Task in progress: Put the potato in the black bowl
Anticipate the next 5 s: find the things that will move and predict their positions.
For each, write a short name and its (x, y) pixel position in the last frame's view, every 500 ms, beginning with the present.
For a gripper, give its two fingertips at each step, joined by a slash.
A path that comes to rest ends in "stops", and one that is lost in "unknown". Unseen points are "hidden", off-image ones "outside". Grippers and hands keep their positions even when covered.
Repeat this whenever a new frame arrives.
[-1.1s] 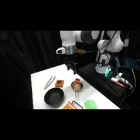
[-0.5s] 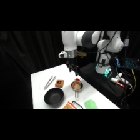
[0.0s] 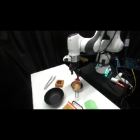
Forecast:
brown plush potato with red hat: (77, 85) (77, 85) (77, 85) (77, 84) (75, 82) (72, 81) (62, 86) (56, 90) (55, 94) (55, 95) (55, 95)
black robot gripper: (72, 74)/(78, 79) (74, 79)/(80, 83) (76, 83)/(80, 87) (77, 82)/(79, 85) (75, 80)/(77, 82) (71, 78)/(73, 80) (61, 83)/(63, 85) (55, 88)/(57, 89) (54, 90)/(56, 92) (52, 85)/(55, 88) (49, 75)/(54, 81)

